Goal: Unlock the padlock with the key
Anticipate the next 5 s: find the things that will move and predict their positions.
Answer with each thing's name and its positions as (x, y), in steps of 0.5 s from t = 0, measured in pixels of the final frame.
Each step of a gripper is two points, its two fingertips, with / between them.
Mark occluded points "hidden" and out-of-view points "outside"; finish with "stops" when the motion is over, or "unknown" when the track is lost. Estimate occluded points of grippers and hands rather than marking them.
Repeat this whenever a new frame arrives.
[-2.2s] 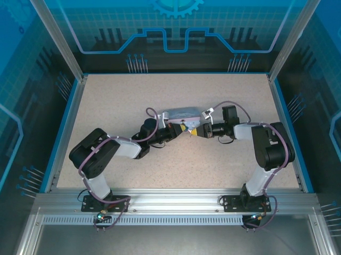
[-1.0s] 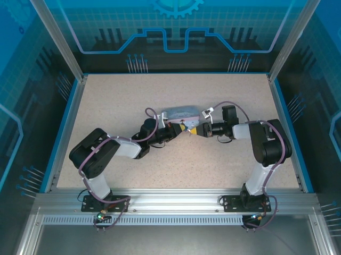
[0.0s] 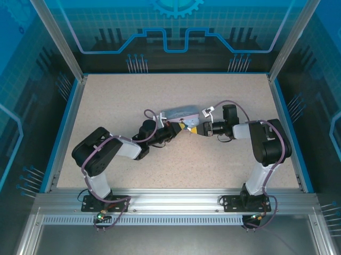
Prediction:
small silver key: (189, 129) (191, 130) (191, 129) (191, 130) (190, 131) (193, 133) (199, 132) (195, 128) (194, 127) (192, 126) (192, 125)
robot's right gripper: (191, 130)/(191, 130) (192, 131)/(192, 131) (192, 130)/(192, 130) (192, 129)/(192, 129) (190, 128)/(190, 128) (193, 131)/(193, 131) (201, 130)/(201, 130) (197, 127)/(197, 127) stops

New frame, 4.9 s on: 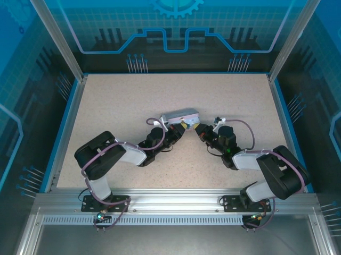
small silver key: (192, 125) (191, 125) (190, 125) (190, 126) (190, 126) (190, 126) (197, 125) (199, 126) (194, 129) (191, 128) (190, 127)
robot's right gripper: (195, 126)/(195, 126) (194, 125)/(194, 125) (193, 125)/(193, 125) (194, 124)/(194, 124) (194, 123)/(194, 123) (193, 126)/(193, 126) (193, 129)/(193, 129) (203, 129)/(203, 129) (195, 131)/(195, 131) (195, 129)/(195, 129) (193, 128)/(193, 128)

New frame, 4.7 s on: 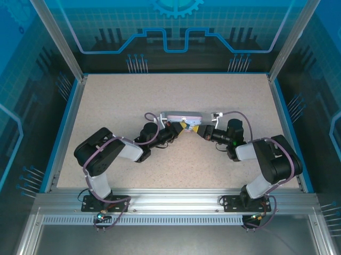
blue and pink tin box: (183, 122) (182, 121) (179, 118) (179, 116) (178, 115) stops

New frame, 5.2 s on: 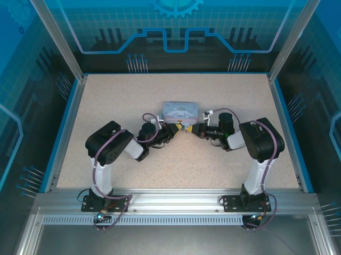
blue and pink tin box: (180, 114) (180, 113) (180, 113) (181, 113) (181, 113) (181, 113) (180, 113) (181, 113) (183, 115) (187, 116) (186, 117)
small teal padlock: (182, 127) (182, 126) (182, 126) (182, 126) (182, 127) (182, 128) (182, 128) (182, 129) (185, 131) (188, 133) (188, 132)
small silver key: (186, 128) (186, 128) (186, 128) (186, 128) (186, 129) (186, 129) (186, 129) (186, 129) (189, 131) (192, 132) (192, 132)
robot's left gripper: (181, 128)/(181, 128) (181, 127)/(181, 127) (182, 126)/(182, 126) (181, 128)/(181, 128) (182, 129)/(182, 129) (182, 129)/(182, 129) (181, 130)/(182, 130) (182, 130)/(182, 130) (184, 131)/(184, 131) (187, 133)/(187, 133) (187, 133)/(187, 133)
robot's right gripper: (187, 129)/(187, 129) (187, 128)/(187, 128) (187, 129)/(187, 129) (187, 130)/(187, 130) (188, 130)/(188, 130) (188, 130)/(188, 130) (187, 130)/(187, 130) (186, 129)/(187, 130) (188, 130)/(190, 132) (193, 131)/(195, 134) (195, 132)/(195, 133)

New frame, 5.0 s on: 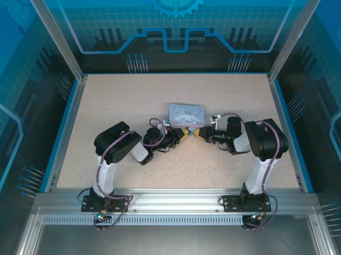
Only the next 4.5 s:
small silver key: (192, 132) (192, 132) (191, 130) (189, 130) (191, 133) (192, 137) (192, 137) (192, 138) (191, 138) (190, 141)
robot's left gripper: (187, 133)/(187, 133) (187, 133)/(187, 133) (185, 131)/(185, 131) (183, 131)/(184, 130) (185, 134)/(185, 133) (186, 136)/(186, 135) (186, 137)/(186, 137) (186, 136)/(186, 136) (185, 136)/(186, 136) (183, 141)/(184, 138)
robot's right gripper: (195, 132)/(195, 133) (195, 132)/(195, 132) (192, 128)/(192, 128) (188, 127)/(188, 128) (193, 129)/(195, 131) (194, 134)/(196, 135) (193, 138)/(195, 139) (192, 137)/(193, 138) (194, 135)/(196, 137) (201, 131)/(207, 133)

